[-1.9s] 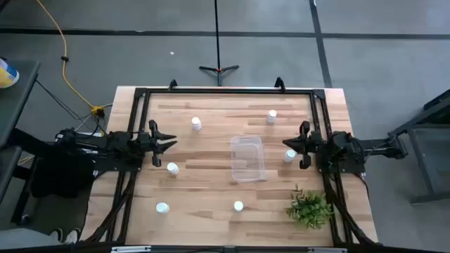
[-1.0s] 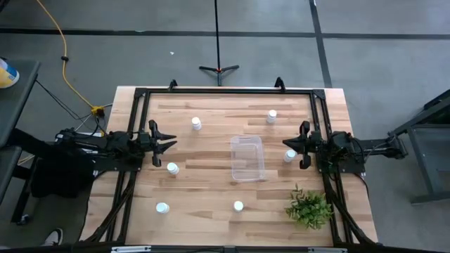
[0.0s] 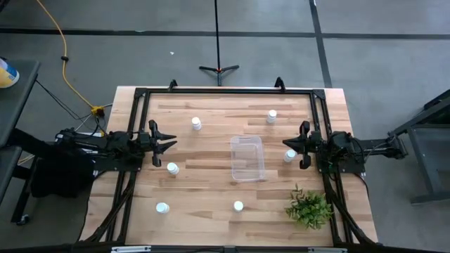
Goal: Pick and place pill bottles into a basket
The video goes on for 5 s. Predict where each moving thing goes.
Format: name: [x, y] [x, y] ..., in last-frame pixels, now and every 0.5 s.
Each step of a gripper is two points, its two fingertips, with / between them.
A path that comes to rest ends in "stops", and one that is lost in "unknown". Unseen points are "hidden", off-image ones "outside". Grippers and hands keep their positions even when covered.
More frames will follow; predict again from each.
robot's right gripper: [283, 142]/[283, 142] [283, 142]/[283, 142] [283, 142]/[283, 142] [283, 142]/[283, 142] [283, 142]/[283, 142] [283, 142]/[283, 142] [283, 141]/[283, 141] [286, 136]/[286, 136] [285, 136]/[285, 136] [284, 135]/[284, 135] [299, 119]/[298, 115]

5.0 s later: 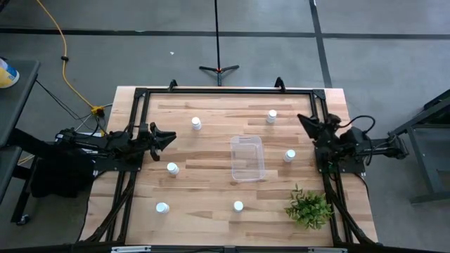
robot's right gripper: [299, 119]/[298, 115] [293, 119]/[294, 115] [285, 122]/[289, 116] [283, 138]/[290, 133] [284, 145]/[295, 139] [286, 151]/[298, 144] [283, 156]/[295, 151] [282, 156]/[294, 150] [282, 159]/[294, 152] stops

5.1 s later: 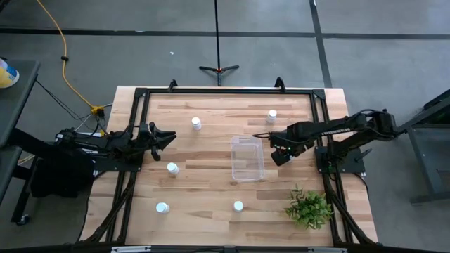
robot's right gripper: [285, 158]/[292, 154] [286, 162]/[292, 158] [281, 160]/[287, 156] [272, 152]/[279, 148] [262, 143]/[268, 139] [251, 128]/[257, 124] [248, 135]/[252, 129] [250, 142]/[254, 136] [248, 149]/[252, 143] stops

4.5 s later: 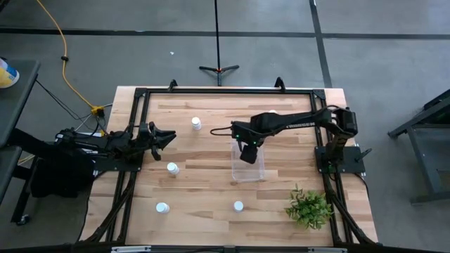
robot's right gripper: [248, 150]/[250, 144] [251, 151]/[253, 144] [251, 152]/[253, 145] [252, 153]/[253, 145] [252, 153]/[254, 144] [251, 150]/[253, 141] [243, 129]/[247, 120] [254, 102]/[261, 94] [259, 97]/[270, 88] [266, 92]/[278, 83] [268, 102]/[280, 95]

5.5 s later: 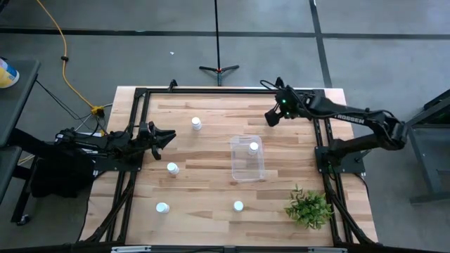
robot's right gripper: [267, 114]/[278, 108] [266, 111]/[278, 108] [264, 114]/[276, 112] [264, 115]/[276, 113] [263, 117]/[275, 114] [264, 117]/[274, 114] [266, 116]/[272, 115] [268, 116]/[274, 115] [268, 117]/[274, 116] [265, 119]/[271, 117] [260, 123]/[266, 120]

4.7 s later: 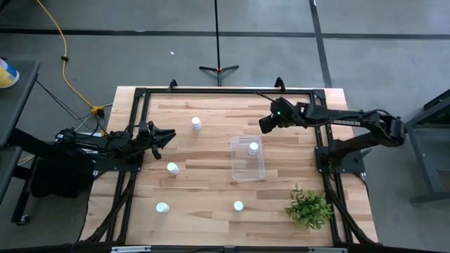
white pill bottle: hidden hidden [258, 138] [257, 144] [254, 153] [253, 158] [254, 160] [254, 160] [254, 160] hidden hidden
robot's right gripper: [263, 121]/[269, 119] [257, 127]/[262, 124] [253, 138]/[256, 133] [252, 152]/[255, 145] [252, 160]/[255, 153] [251, 161]/[254, 154] [251, 161]/[254, 155] [251, 162]/[254, 155] [250, 162]/[254, 155] [250, 162]/[254, 155] [239, 160]/[241, 151]

